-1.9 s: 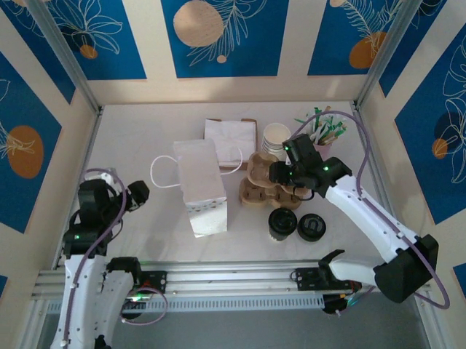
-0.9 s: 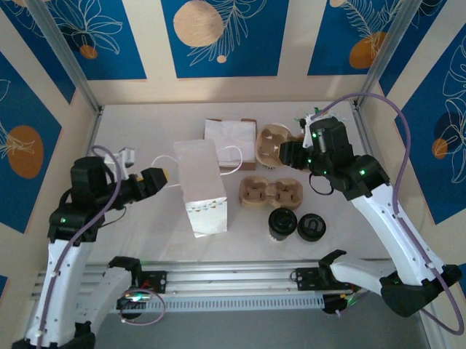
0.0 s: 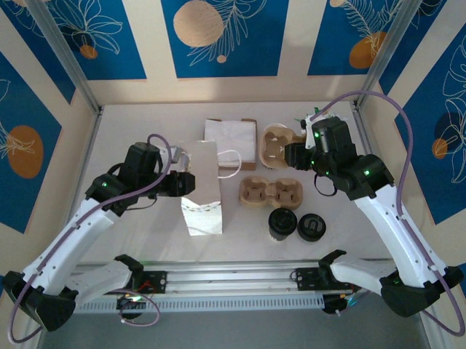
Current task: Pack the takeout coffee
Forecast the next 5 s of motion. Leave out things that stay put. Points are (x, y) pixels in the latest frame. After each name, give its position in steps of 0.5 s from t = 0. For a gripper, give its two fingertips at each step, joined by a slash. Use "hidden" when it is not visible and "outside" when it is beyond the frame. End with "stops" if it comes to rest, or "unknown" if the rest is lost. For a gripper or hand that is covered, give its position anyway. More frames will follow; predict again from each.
patterned paper bag: (198, 185) (201, 185) (208, 190) (210, 192) (202, 184) stops
brown pulp cup carrier: (293, 148) (289, 149) (287, 149) (286, 148) (276, 149) (244, 138) (210, 138) (194, 147) (194, 152) (195, 157) (194, 159)
robot's left gripper: (185, 182)/(195, 182) (184, 181)/(188, 182) (187, 186)/(188, 186) (191, 182)/(191, 182) (177, 161)/(192, 173) (141, 150)/(171, 160) (137, 172)/(161, 174) (128, 178)/(153, 178) (125, 179)/(151, 178) stops
robot's right gripper: (289, 150)/(303, 148) (285, 152)/(299, 149) (282, 150)/(297, 147) (281, 149)/(295, 146) (273, 150)/(287, 146) (242, 138)/(255, 133) (201, 142)/(212, 135) (186, 152)/(197, 146) (191, 158)/(202, 152) (191, 162)/(201, 155) (193, 165)/(203, 158)

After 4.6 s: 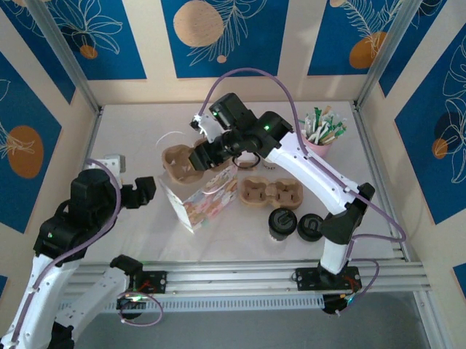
patterned paper bag: (199, 183) (200, 183) (202, 180) (202, 178) (203, 176) (203, 171) (203, 171) (203, 170) stops
robot's left gripper: (123, 180)/(150, 178) (124, 181)/(151, 177) (126, 181)/(153, 178) (128, 181)/(155, 178) (131, 182)/(156, 179) (131, 182)/(157, 178) (137, 182)/(162, 179) (142, 183)/(165, 179) (143, 182)/(166, 179) stops

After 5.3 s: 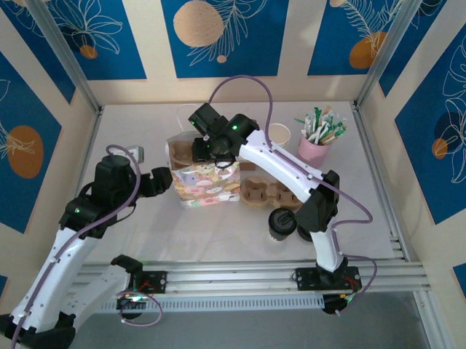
brown pulp cup carrier: (200, 152) (200, 152) (200, 152) (200, 152) (200, 152) (200, 153) (201, 155) (202, 158) (204, 163) stops
robot's left gripper: (147, 176)/(168, 172) (164, 168)/(176, 174) (173, 169)/(183, 182) (177, 169)/(186, 189) (181, 165)/(188, 180) (187, 171)/(187, 171) (189, 174)/(189, 175) (188, 165)/(196, 186) (173, 149)/(188, 166) (163, 145)/(180, 158) (162, 146)/(180, 157)
robot's right gripper: (199, 156)/(211, 155) (199, 156)/(211, 155) (199, 157)/(211, 156) (199, 157)/(211, 156) (198, 158)/(210, 156) (198, 158)/(210, 157) (199, 158)/(211, 156) (202, 160)/(215, 159) (202, 163)/(214, 161) stops

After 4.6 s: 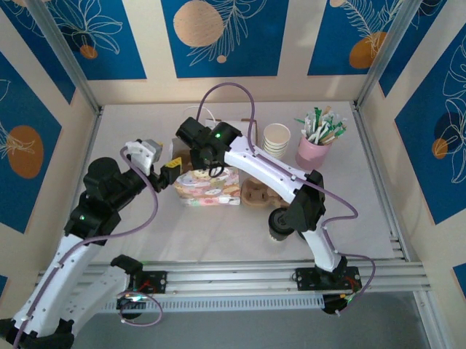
brown pulp cup carrier: (203, 164) (203, 164) (205, 174) hidden hidden hidden hidden hidden hidden hidden hidden
robot's left gripper: (163, 145)/(180, 158) (162, 146)/(179, 157) (161, 147)/(179, 157) (161, 147)/(179, 157) (162, 147)/(180, 157) (162, 147)/(180, 157) (162, 148)/(180, 157) (160, 146)/(179, 155) (153, 144)/(174, 153) (148, 143)/(170, 149) (144, 140)/(172, 144)
robot's right gripper: (201, 166)/(213, 163) (200, 166)/(213, 163) (199, 165)/(214, 163) (195, 166)/(217, 162) (193, 166)/(219, 161) (193, 167)/(220, 162) (191, 166)/(218, 161) (190, 162)/(219, 156) (189, 153)/(219, 144) (221, 144)/(253, 134) (273, 170)/(303, 172)

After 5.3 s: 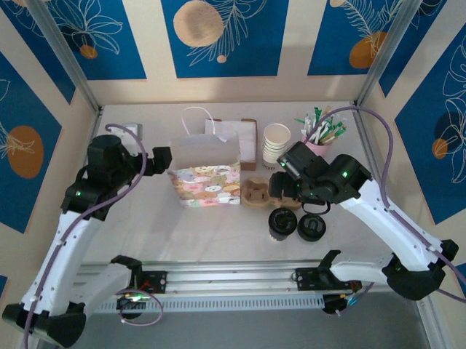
black lidded coffee cup: (282, 224) (282, 224) (282, 224) (282, 224) (282, 224) (282, 224) (282, 224) (281, 222) (274, 209) (262, 183) (255, 164)
robot's left gripper: (137, 148)/(166, 148) (124, 160)/(152, 156) (122, 162)/(150, 155) (126, 162)/(153, 156) (129, 162)/(156, 156) (132, 162)/(158, 157) (133, 162)/(159, 157) (133, 162)/(159, 157) (138, 153)/(162, 149) (164, 158)/(178, 158) (160, 156)/(166, 157)
robot's right gripper: (277, 188)/(306, 192) (278, 205)/(309, 208) (277, 215)/(310, 218) (270, 221)/(300, 225) (271, 221)/(299, 224) (272, 222)/(298, 224) (273, 221)/(296, 224) (273, 220)/(295, 223) (265, 208)/(286, 206) (263, 186)/(282, 178) (255, 174)/(274, 163)

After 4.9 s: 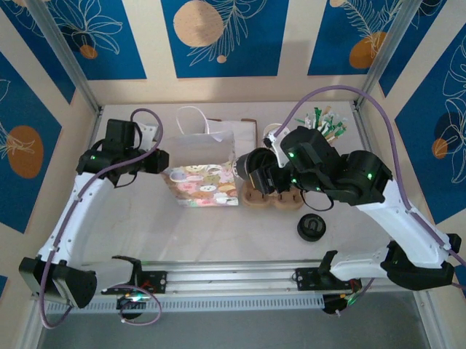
patterned paper bag: (201, 169) (204, 180) (208, 192) (216, 196) (218, 197) (217, 197) (216, 198) stops
brown pulp cup carrier: hidden hidden (206, 201) (212, 206) (214, 208) stops
black lidded coffee cup: (256, 164) (254, 162) (253, 160) (245, 161) (213, 167) (210, 170) (209, 177) (208, 181) (208, 190) (208, 196) (206, 196)
robot's left gripper: (161, 159)/(168, 159) (160, 158)/(161, 158) (170, 167)/(170, 167) (185, 163)/(185, 163) (174, 159)/(190, 162) (148, 150)/(173, 154) (151, 162)/(172, 162) (150, 156)/(173, 156) (151, 163)/(171, 162) (156, 170)/(173, 169) (158, 170)/(174, 169)
robot's right gripper: (256, 175)/(275, 164) (254, 175)/(272, 162) (258, 172)/(276, 158) (251, 174)/(268, 158) (217, 178)/(233, 161) (208, 180)/(223, 163) (208, 184)/(222, 168) (207, 186)/(220, 171) (209, 194)/(221, 179) (208, 199)/(219, 185) (206, 199)/(217, 185)

